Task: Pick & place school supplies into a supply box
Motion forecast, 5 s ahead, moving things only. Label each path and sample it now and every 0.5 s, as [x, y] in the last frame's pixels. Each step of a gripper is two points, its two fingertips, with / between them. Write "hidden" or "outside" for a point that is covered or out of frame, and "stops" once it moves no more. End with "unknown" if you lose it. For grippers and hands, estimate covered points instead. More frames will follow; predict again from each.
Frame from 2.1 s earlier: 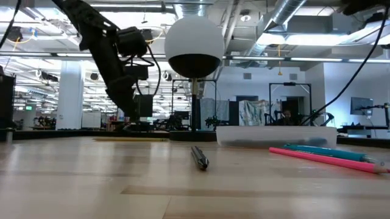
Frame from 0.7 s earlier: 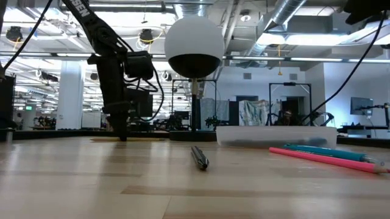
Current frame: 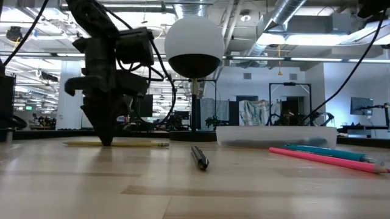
yellow pencil: [116, 144] [104, 147] [102, 148] [101, 149] [99, 150] [97, 151] [97, 151] [97, 151] [99, 151] [99, 150] [96, 150]
robot's left gripper: [92, 152]/[92, 152] [78, 156]/[78, 156] [81, 156]/[80, 156] [73, 154]/[73, 154] [92, 143]/[92, 143] [116, 135]/[114, 133] [127, 131]/[119, 128] [114, 150]/[106, 149] [101, 164]/[94, 166] [102, 163]/[101, 164] [86, 168]/[86, 168]
robot's right gripper: [362, 6]/[361, 16] [361, 6]/[360, 17] [361, 7]/[360, 17] [356, 10]/[355, 19] [353, 11]/[352, 21] stops

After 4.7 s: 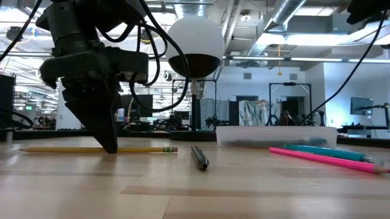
yellow pencil: [99, 150] [94, 150] [91, 151] stops
robot's left gripper: [98, 165]/[98, 165] [86, 167]/[86, 167] [102, 155]/[102, 155] [114, 140]/[114, 140] [116, 143]/[116, 142] [99, 153]/[94, 152] [116, 138]/[110, 138] [96, 154]/[89, 156] [79, 160]/[72, 162] [76, 160]/[71, 163] [80, 159]/[73, 161]

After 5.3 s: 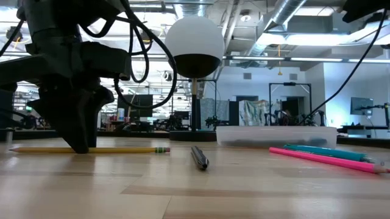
yellow pencil: [90, 150] [88, 150] [89, 150] [90, 150] [94, 149] [95, 149] [96, 148] [112, 146] [118, 145] stops
robot's left gripper: [80, 159]/[71, 161] [82, 155]/[76, 156] [74, 167]/[72, 168] [84, 162]/[84, 162] [90, 160]/[89, 160] [86, 160]/[86, 160] [88, 160]/[88, 160] [114, 137]/[114, 137] [143, 119]/[143, 119] [135, 142]/[134, 141] [121, 151]/[117, 153]

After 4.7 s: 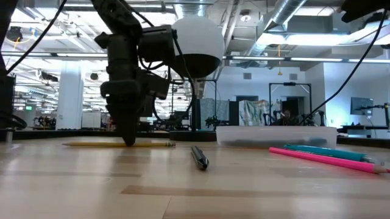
yellow pencil: [119, 145] [119, 145] [121, 145] [122, 145] [124, 145] [135, 145] [150, 146] [156, 147] [161, 148] [167, 148] [169, 148]
robot's left gripper: [128, 147]/[126, 147] [118, 152]/[114, 153] [113, 159]/[112, 159] [121, 158]/[120, 159] [125, 157]/[125, 158] [138, 155]/[138, 156] [152, 158]/[152, 158] [154, 158]/[154, 158] [168, 148]/[168, 148] [178, 140]/[178, 140] [165, 145]/[162, 146]

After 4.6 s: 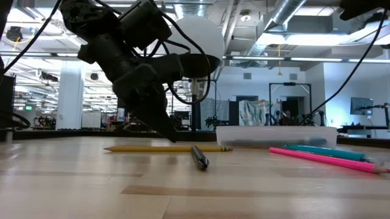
yellow pencil: [168, 148] [169, 148] [169, 148] [183, 149] [195, 149] [199, 149] [196, 149] [181, 148] [180, 149] [184, 150] [186, 150]
robot's left gripper: [177, 140]/[177, 140] [158, 150]/[155, 152] [140, 162]/[139, 163] [147, 170]/[147, 170] [166, 171]/[166, 171] [172, 175]/[173, 175] [174, 174]/[174, 174] [170, 150]/[170, 150] [180, 132]/[180, 132] [172, 152]/[172, 154] [196, 131]/[197, 133]
robot's right gripper: [343, 9]/[343, 19] [343, 9]/[343, 19] [335, 27]/[336, 36] [339, 32]/[341, 41] [345, 33]/[346, 42] [347, 34]/[348, 43] [347, 34]/[348, 43] [347, 35]/[348, 44] [347, 35]/[348, 44] [340, 37]/[341, 45] [341, 37]/[342, 45]

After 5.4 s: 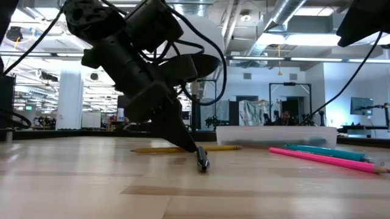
robot's left gripper: [192, 152]/[191, 155] [168, 168]/[168, 169] [172, 163]/[172, 163] [186, 148]/[186, 148] [189, 145]/[189, 145] [184, 152]/[183, 153] [178, 141]/[178, 143] [170, 149]/[170, 153] [163, 162]/[163, 163] [160, 170]/[159, 171] [160, 170]/[159, 171]
robot's right gripper: [341, 37]/[342, 45] [339, 38]/[340, 46] [339, 37]/[340, 45] [339, 37]/[340, 45] [339, 37]/[340, 45] [321, 63]/[319, 68] [275, 97]/[275, 100] [241, 108]/[243, 111] [236, 112]/[237, 114] [255, 141]/[252, 140] [254, 152]/[253, 150]

